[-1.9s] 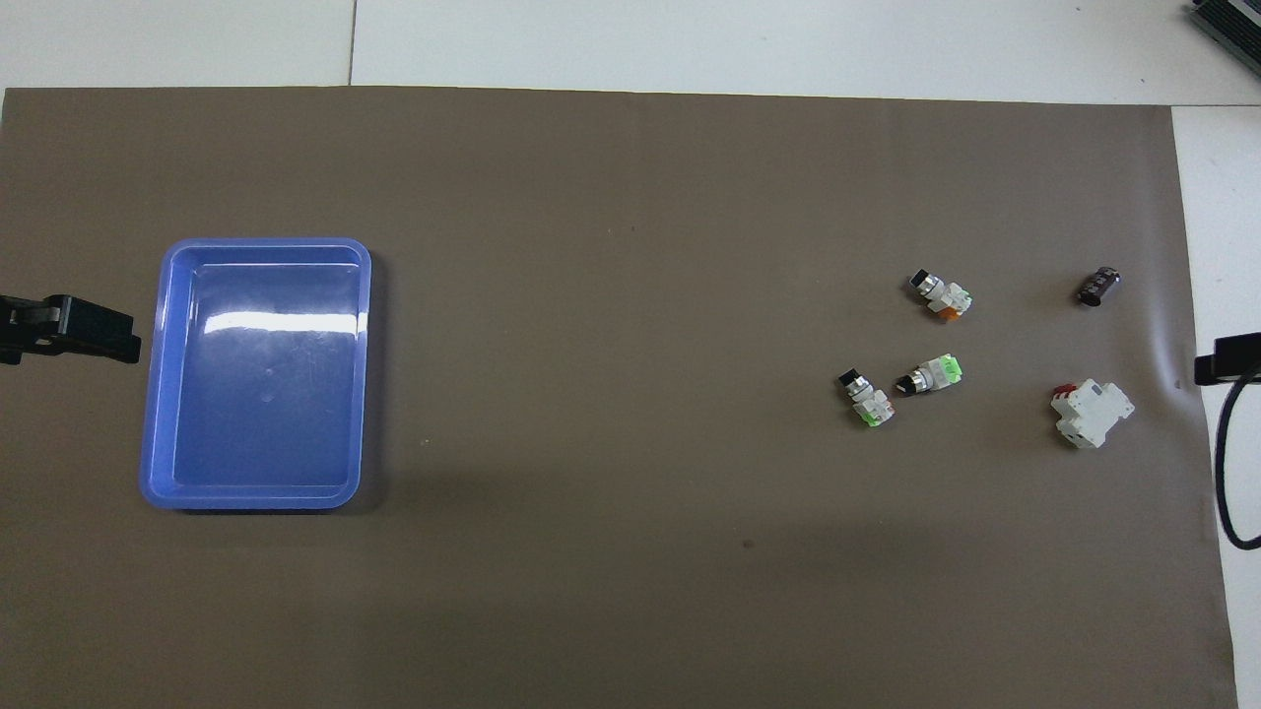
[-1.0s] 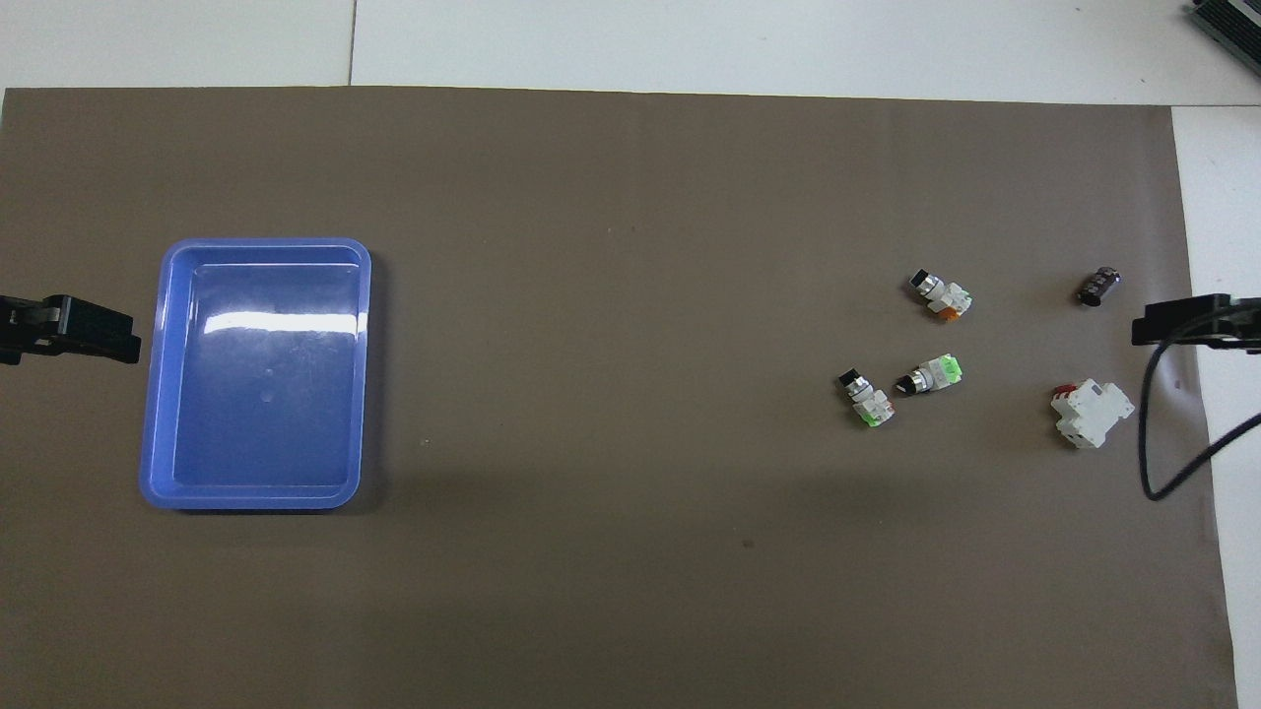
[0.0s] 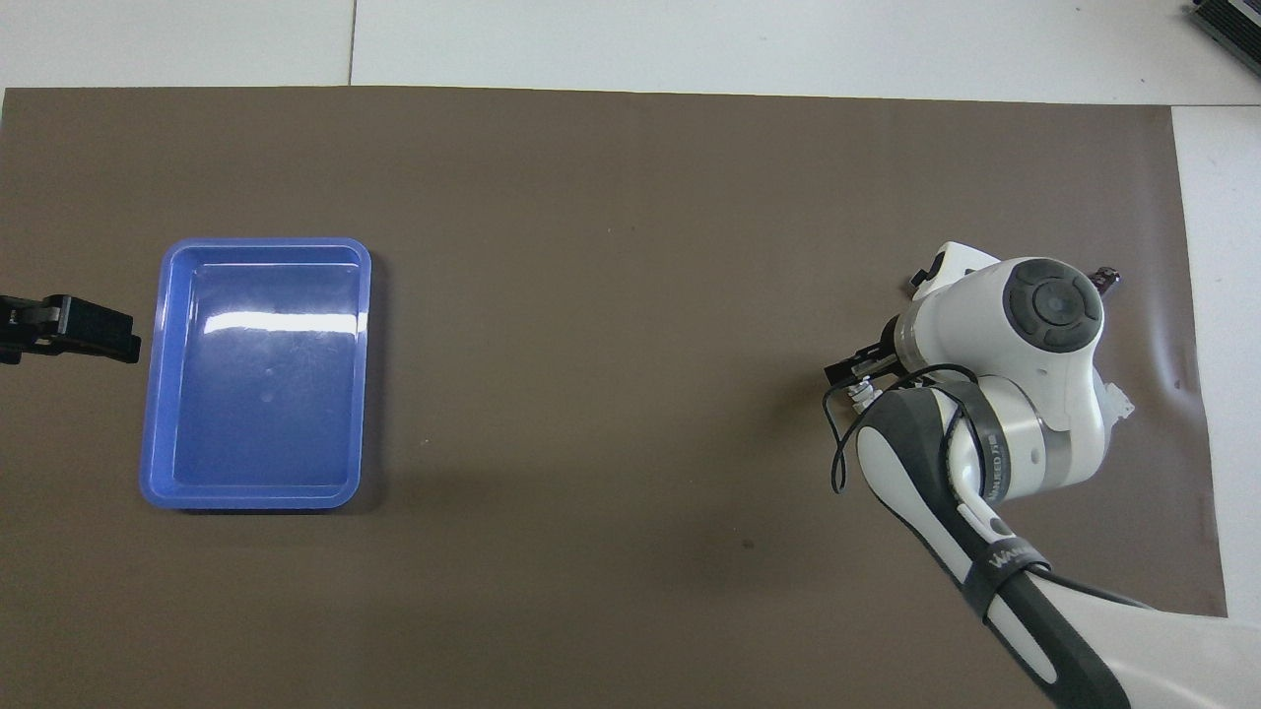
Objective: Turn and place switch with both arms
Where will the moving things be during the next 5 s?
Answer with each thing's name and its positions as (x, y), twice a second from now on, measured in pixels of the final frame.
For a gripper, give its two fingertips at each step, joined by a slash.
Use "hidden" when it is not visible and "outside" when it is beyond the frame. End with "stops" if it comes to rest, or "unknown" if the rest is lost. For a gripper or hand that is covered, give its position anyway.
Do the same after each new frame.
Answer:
white selector switch with black knob: (865, 400) (865, 400) (865, 400) (865, 398) (862, 392) (837, 376) (756, 352) (610, 331) (522, 334) (496, 351) (486, 364)
robot's left gripper: (123, 347)/(10, 348) (123, 347)/(10, 348) (123, 347)/(10, 348) (123, 347)/(10, 348) (123, 347)/(10, 348) (123, 347)/(10, 348) (130, 347)/(17, 347) (133, 349)/(21, 352) (216, 324)/(142, 372) (316, 271)/(282, 365) (365, 276)/(368, 363)
robot's right gripper: (902, 344)/(837, 371) (889, 394)/(830, 422) (884, 405)/(853, 424) (883, 404)/(854, 422) (878, 411)/(858, 424) (844, 385)/(831, 405) (734, 338)/(725, 365) (607, 313)/(595, 344) (532, 325)/(519, 359) (510, 344)/(497, 378) (501, 355)/(489, 389)

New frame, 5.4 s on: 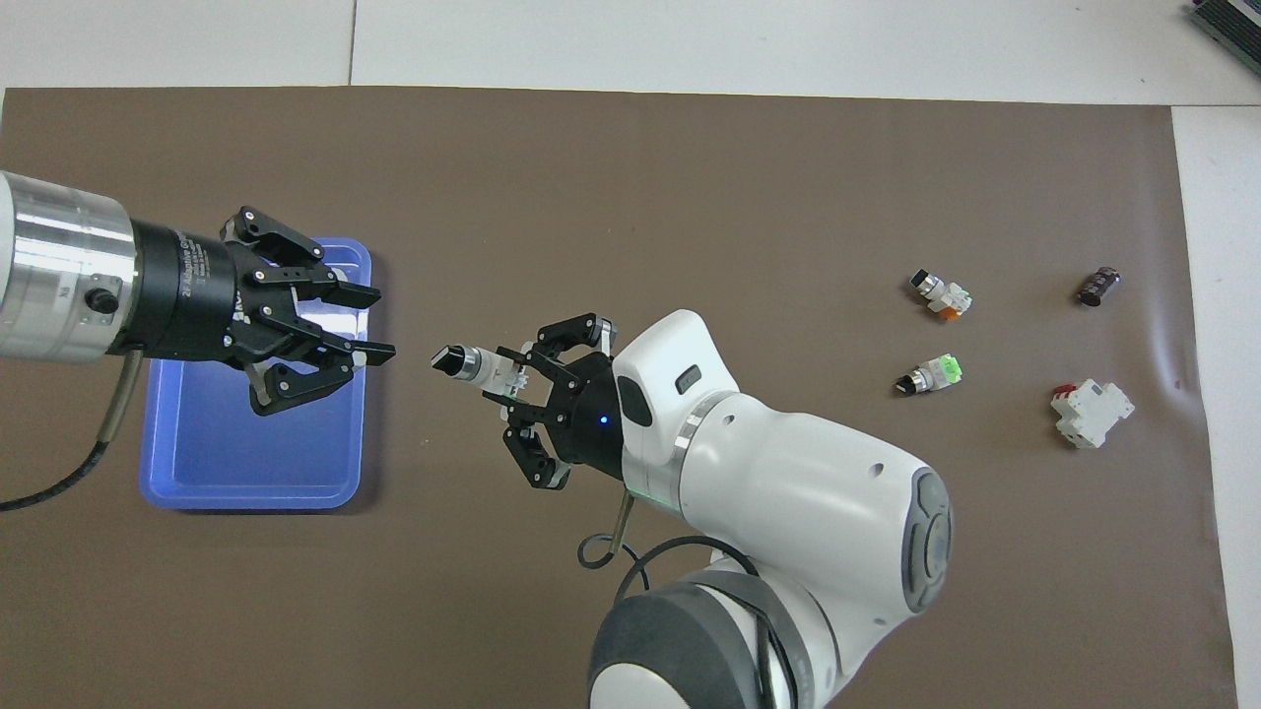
robot's left gripper: (369, 297)/(383, 349) (390, 305)/(406, 349) (432, 321)/(448, 367) (422, 350)/(433, 397) (400, 358)/(409, 406) (407, 355)/(416, 405) (416, 344)/(427, 396) (432, 355)/(439, 391) (431, 364)/(434, 375) stops

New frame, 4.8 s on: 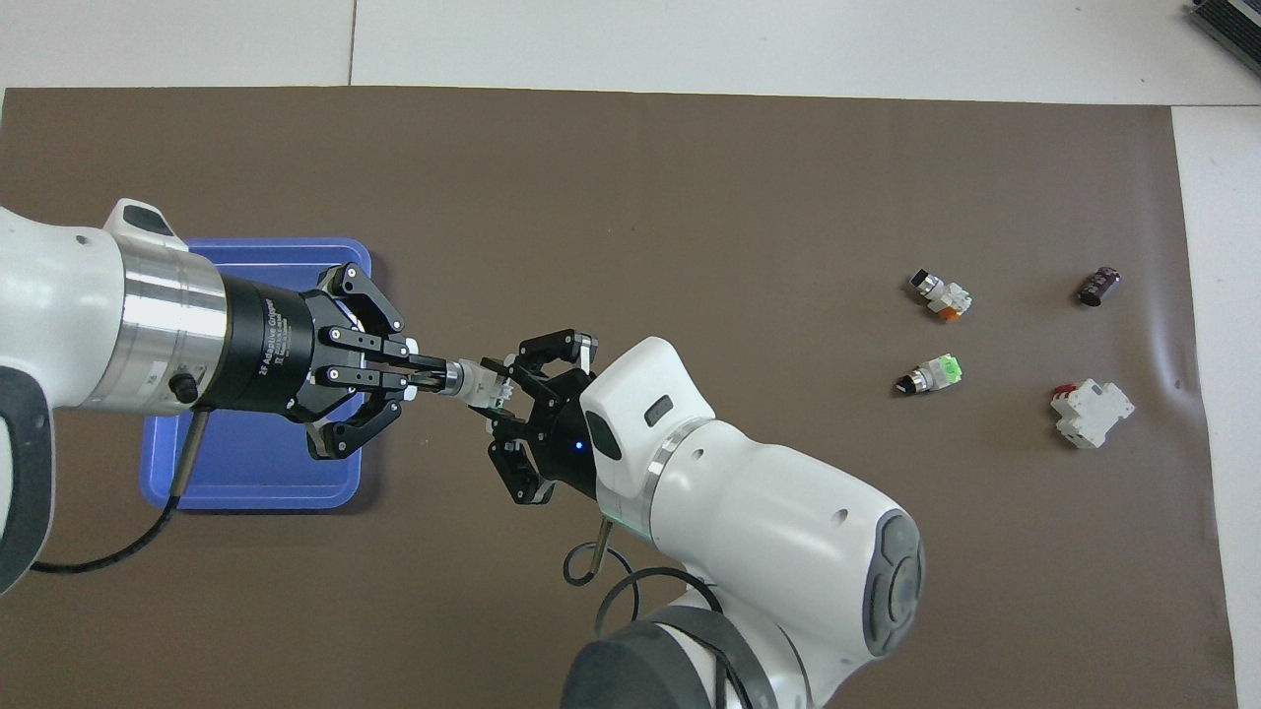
white selector switch with black knob: (465, 380) (468, 380) (470, 379) (468, 386) (469, 394) (432, 397) (291, 381) (218, 369) (220, 374) (230, 428) (231, 429)
robot's left gripper: (434, 366)/(433, 378) (437, 367)/(432, 378) (440, 369)/(432, 376) (434, 384)/(425, 386) (436, 389)/(426, 388) (438, 391)/(429, 390) (233, 359)/(224, 360) (186, 366)/(178, 366) (188, 368)/(175, 367) (152, 338)/(118, 334) (140, 333)/(100, 327)
robot's right gripper: (486, 364)/(476, 399) (488, 363)/(477, 398) (490, 361)/(479, 395) (486, 371)/(476, 405) (488, 368)/(475, 409) (544, 310)/(506, 406) (801, 202)/(749, 283) (985, 183)/(910, 242) (1067, 267)/(970, 270) (1158, 330)/(1055, 310) (1228, 345)/(1118, 317)

